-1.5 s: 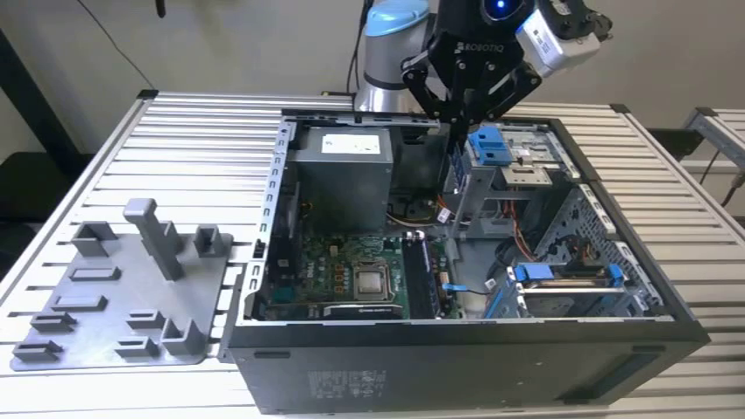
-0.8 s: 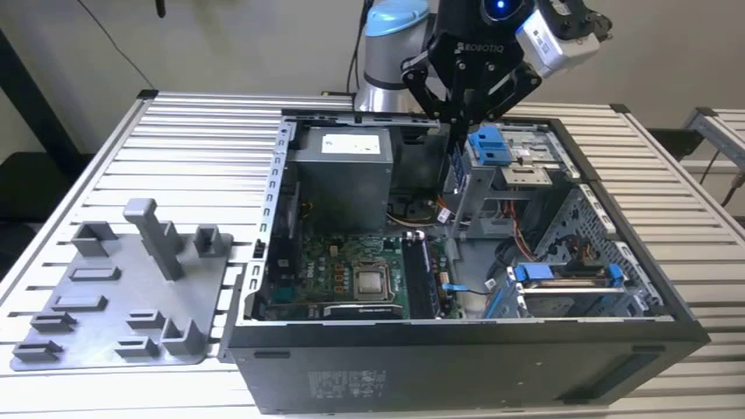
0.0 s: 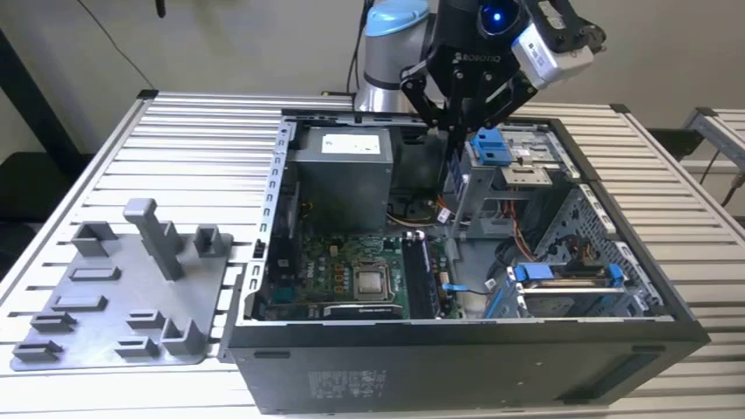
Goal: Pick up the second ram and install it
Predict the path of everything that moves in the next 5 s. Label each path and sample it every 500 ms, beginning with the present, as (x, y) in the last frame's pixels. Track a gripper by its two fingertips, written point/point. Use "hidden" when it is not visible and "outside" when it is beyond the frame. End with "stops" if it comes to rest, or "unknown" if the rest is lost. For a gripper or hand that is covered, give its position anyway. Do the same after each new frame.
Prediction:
RAM stick: (448, 165) (448, 168) (447, 170) (447, 172) (446, 175) (445, 177) (445, 180) (444, 183) (444, 186) stops
gripper: (452, 154)/(448, 154) (451, 159)/(447, 159) (450, 163)/(446, 163) (450, 164)/(446, 164) (450, 164)/(446, 164) (449, 166)/(445, 166) (448, 169)/(445, 169) (448, 171)/(444, 171) (447, 173)/(444, 173) (447, 176)/(443, 176) (446, 179)/(442, 179)

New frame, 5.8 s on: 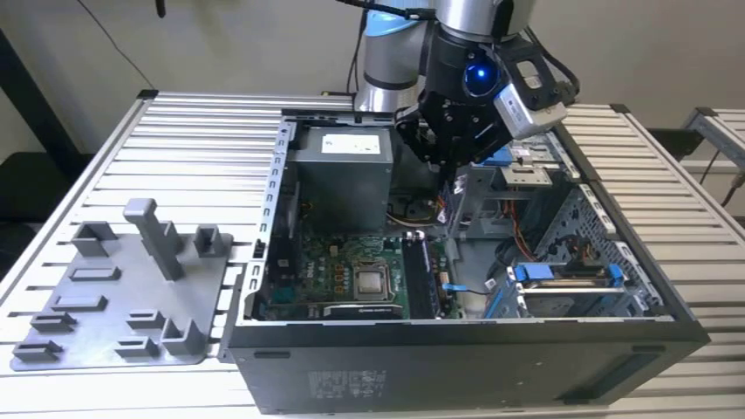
RAM stick: (442, 197) (442, 198) (442, 200) (442, 200) (442, 202) (441, 203) (441, 206) (440, 209) stops
gripper: (444, 185)/(441, 185) (444, 187)/(440, 187) (443, 189)/(440, 189) (443, 189)/(440, 189) (443, 190)/(440, 190) (443, 192)/(439, 192) (442, 194)/(438, 194) stops

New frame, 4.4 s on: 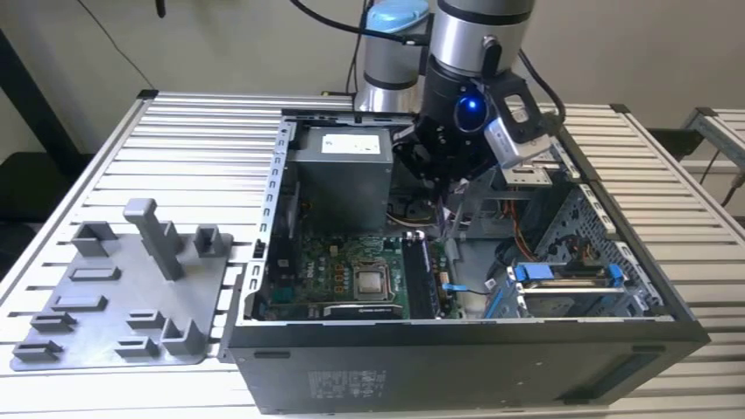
RAM stick: (439, 213) (439, 213) (438, 214) (438, 216) (437, 219) (432, 224) (428, 229) (426, 234) (424, 241) (423, 246) (421, 251)
gripper: (439, 199)/(436, 199) (438, 197)/(435, 197) (438, 197)/(435, 197) (438, 198)/(435, 198) (437, 202)/(434, 202) (433, 206)/(430, 206) (427, 212)/(424, 212) (426, 218)/(423, 218) (425, 229)/(422, 229) (423, 235)/(420, 235) (421, 240)/(418, 240)

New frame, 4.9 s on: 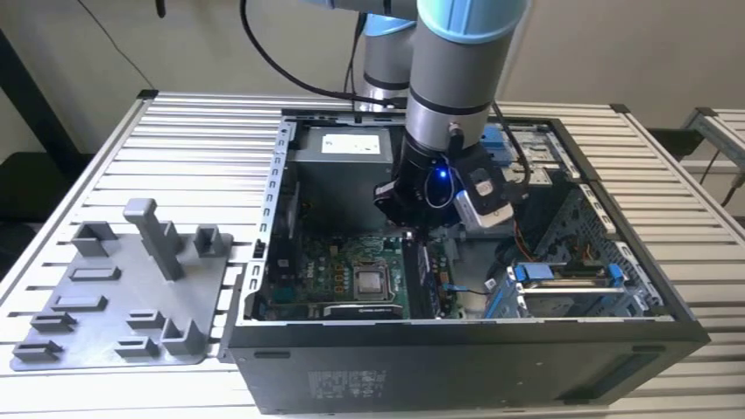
RAM stick: (421, 250) (420, 254) (420, 258) (421, 264) (421, 268) stops
gripper: (422, 239)/(419, 239) (418, 244)/(415, 244) (417, 250)/(414, 250) (417, 259)/(414, 258) (417, 267)/(414, 267) (417, 270)/(414, 270) stops

